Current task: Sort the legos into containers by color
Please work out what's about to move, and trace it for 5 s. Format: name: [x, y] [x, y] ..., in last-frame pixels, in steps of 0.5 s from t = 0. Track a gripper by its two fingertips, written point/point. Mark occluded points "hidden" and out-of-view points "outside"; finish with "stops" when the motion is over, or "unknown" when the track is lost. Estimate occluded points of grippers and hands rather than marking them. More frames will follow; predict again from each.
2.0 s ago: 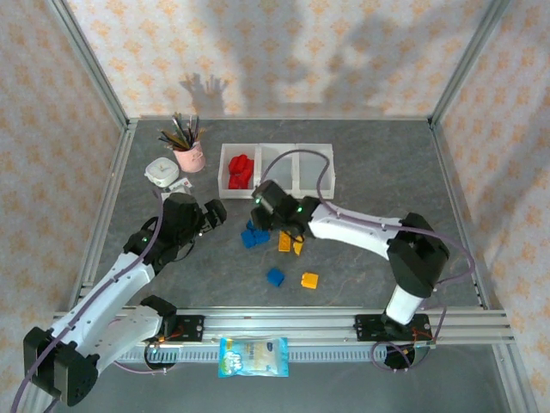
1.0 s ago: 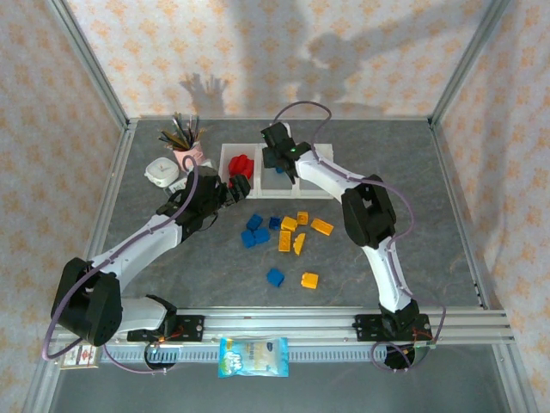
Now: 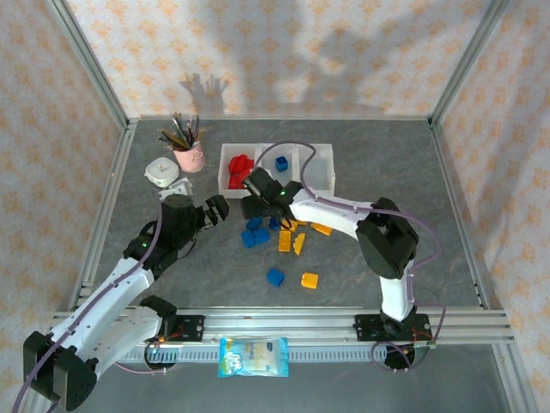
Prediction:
blue square lego brick: [254, 222] [254, 222] hidden hidden hidden hidden [239, 231] hidden [274, 168] [271, 176] [271, 176]
robot's left gripper: [196, 213]/[221, 201] [190, 222]/[216, 209] [182, 226]/[208, 212] [177, 231]/[202, 215] [176, 234]/[201, 217] [175, 235]/[200, 218] [177, 235]/[203, 218] [199, 218]/[223, 204] [208, 207]/[231, 194] [204, 203]/[227, 190] [191, 222]/[215, 208]
robot's right gripper: [249, 207]/[271, 202] [242, 216]/[264, 211] [225, 225]/[247, 218] [234, 225]/[256, 219] [227, 229]/[246, 223] [230, 232]/[243, 227] [232, 214]/[240, 211] [273, 155]/[282, 155] [266, 156]/[279, 155] [259, 173]/[275, 170] [255, 221]/[273, 216]

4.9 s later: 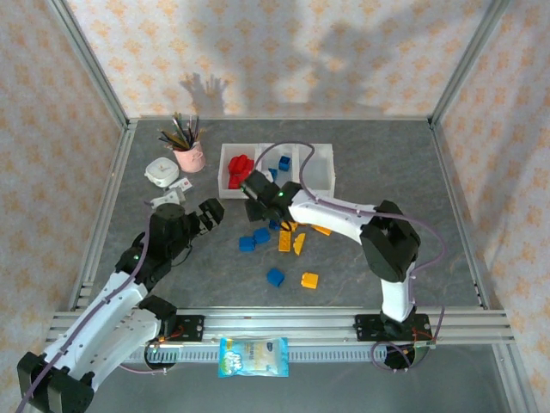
blue square lego brick: [261, 235] hidden [260, 237] [262, 237] hidden hidden hidden hidden [278, 183] stops
robot's left gripper: [193, 217]/[217, 204] [188, 229]/[211, 214] [187, 229]/[211, 214] [185, 229]/[209, 214] [185, 229]/[209, 214] [196, 216]/[220, 202] [207, 205]/[231, 192] [204, 202]/[228, 190] [187, 219]/[210, 204] [174, 227]/[198, 211] [173, 228]/[196, 211]
robot's right gripper: [254, 209]/[271, 204] [258, 236]/[275, 231] [249, 234]/[266, 229] [253, 232]/[268, 228] [258, 233]/[270, 230] [261, 184]/[273, 183] [267, 169]/[281, 168] [268, 178]/[286, 176] [239, 223]/[263, 218] [231, 245]/[257, 241] [233, 247]/[250, 244]

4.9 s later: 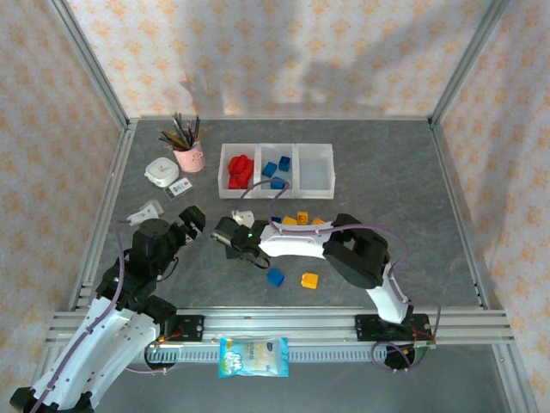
robot's left gripper: [173, 228]/[197, 211] [173, 228]/[196, 211] [183, 222]/[207, 206] [202, 206]/[226, 193] [202, 201]/[226, 189] [203, 210]/[226, 199] [207, 229]/[230, 217] [202, 238]/[225, 225] [200, 239]/[223, 225] [200, 239]/[223, 225] [204, 224]/[230, 212]
robot's right gripper: [234, 248]/[253, 245] [235, 245]/[248, 242] [252, 198]/[266, 198] [264, 162]/[279, 162] [268, 170]/[288, 169] [269, 201]/[291, 196] [270, 254]/[291, 244] [264, 280]/[283, 269] [267, 277]/[279, 270] [264, 269]/[273, 264] [270, 191]/[280, 190]

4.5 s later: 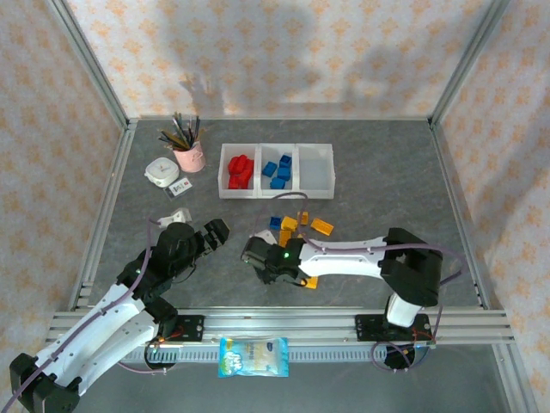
robot's left gripper: [200, 239]/[223, 225] [204, 225]/[229, 213] [214, 214]/[240, 203] [214, 208]/[239, 197] [206, 218]/[231, 207] [203, 221]/[227, 209] [201, 222]/[226, 210] [199, 223]/[224, 210] [199, 223]/[224, 211] [211, 213]/[237, 202] [217, 209]/[242, 198]
robot's right gripper: [264, 269]/[273, 265] [270, 192]/[280, 191] [273, 156]/[285, 156] [271, 171]/[288, 168] [258, 207]/[276, 199] [261, 221]/[279, 211] [259, 236]/[275, 225] [263, 235]/[274, 228] [266, 226]/[274, 222] [272, 163]/[281, 161] [268, 162]/[284, 159]

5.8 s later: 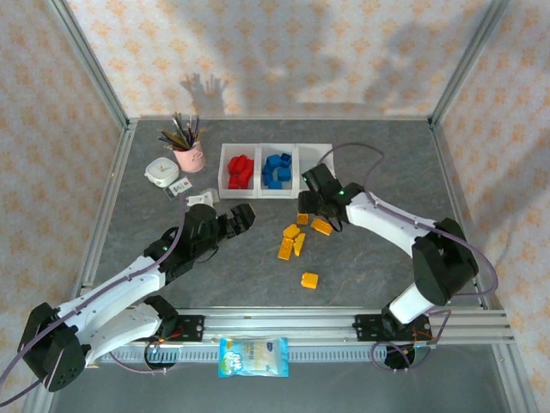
long yellow lego brick: [321, 226] [321, 226] [321, 230] hidden hidden hidden hidden hidden [313, 179] stops
robot's left gripper: [226, 219]/[250, 209] [241, 225]/[265, 217] [242, 226]/[266, 217] [242, 226]/[266, 217] [242, 225]/[266, 217] [248, 216]/[273, 208] [252, 210]/[278, 203] [249, 207]/[274, 200] [237, 216]/[262, 208] stops
robot's right gripper: [306, 202]/[326, 202] [311, 215]/[332, 217] [310, 227]/[329, 228] [312, 232]/[328, 231] [317, 230]/[326, 229] [315, 195]/[324, 196] [309, 170]/[321, 171] [310, 183]/[326, 184] [298, 207]/[317, 209] [296, 215]/[311, 216] [299, 214]/[309, 215]

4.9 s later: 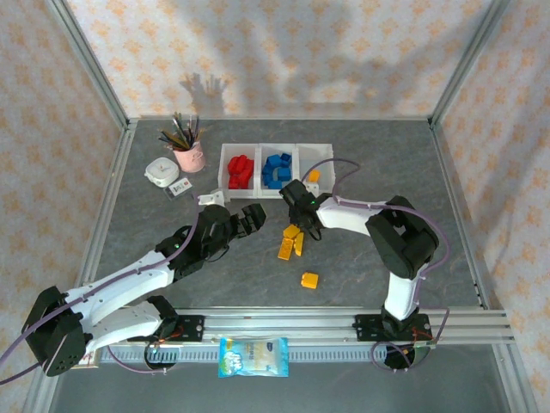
robot's left gripper: [236, 217]/[260, 209] [240, 214]/[265, 206] [246, 202]/[272, 195] [248, 198]/[274, 191] [238, 209]/[263, 202] [228, 218]/[252, 209] [226, 220]/[250, 210] [225, 220]/[249, 210] [226, 220]/[250, 210] [240, 209]/[266, 201] [249, 198]/[275, 192]
robot's right gripper: [299, 214]/[309, 215] [312, 193]/[321, 194] [314, 158]/[323, 159] [309, 156]/[325, 157] [299, 179]/[318, 179] [283, 211]/[306, 210] [277, 227]/[299, 223] [285, 232]/[302, 228] [290, 224]/[303, 222] [308, 169]/[322, 171] [309, 159]/[325, 161]

